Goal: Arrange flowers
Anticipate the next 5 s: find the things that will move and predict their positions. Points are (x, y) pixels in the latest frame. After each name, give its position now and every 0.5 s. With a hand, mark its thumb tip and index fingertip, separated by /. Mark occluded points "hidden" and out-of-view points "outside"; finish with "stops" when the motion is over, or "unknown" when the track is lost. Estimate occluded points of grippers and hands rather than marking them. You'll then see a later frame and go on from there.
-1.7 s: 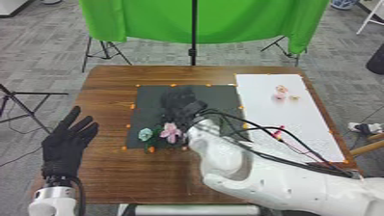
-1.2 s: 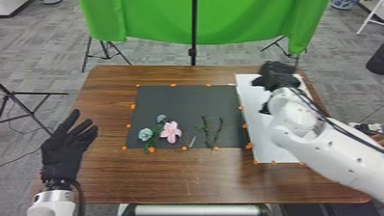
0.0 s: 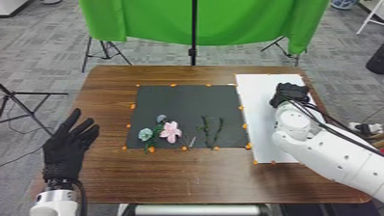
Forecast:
small peach flower bud: hidden hidden (294, 98) (294, 98) (294, 98) hidden (294, 98) hidden hidden (230, 100) (211, 116)
right hand: (272, 104)/(277, 98) (242, 102)/(245, 96) (210, 108)/(211, 102) (188, 122)/(188, 115) (207, 119)/(209, 111) (257, 97)/(266, 87) (289, 94)/(298, 88) (290, 103)/(294, 97) (281, 101)/(283, 96) (232, 104)/(233, 98) (212, 120)/(213, 111)

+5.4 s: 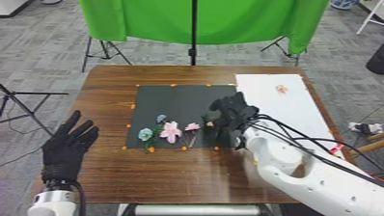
peach blossom: (281, 89) hidden (281, 89) (281, 89) hidden hidden hidden (222, 127) (219, 133) (220, 133) (220, 136)
right hand: (214, 122)/(211, 108) (259, 98)/(265, 83) (281, 91)/(289, 79) (280, 100)/(284, 89) (272, 100)/(279, 91) (269, 97)/(272, 89) (252, 101)/(255, 94) (221, 130)/(222, 121) (219, 136)/(220, 126) (221, 132)/(222, 119) (226, 115)/(229, 97)

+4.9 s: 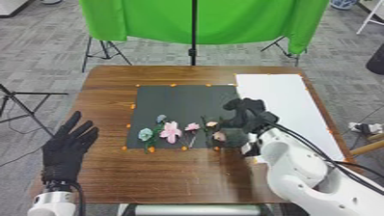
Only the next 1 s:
right hand: (219, 125)/(224, 107) (253, 76)/(248, 56) (243, 105)/(241, 94)

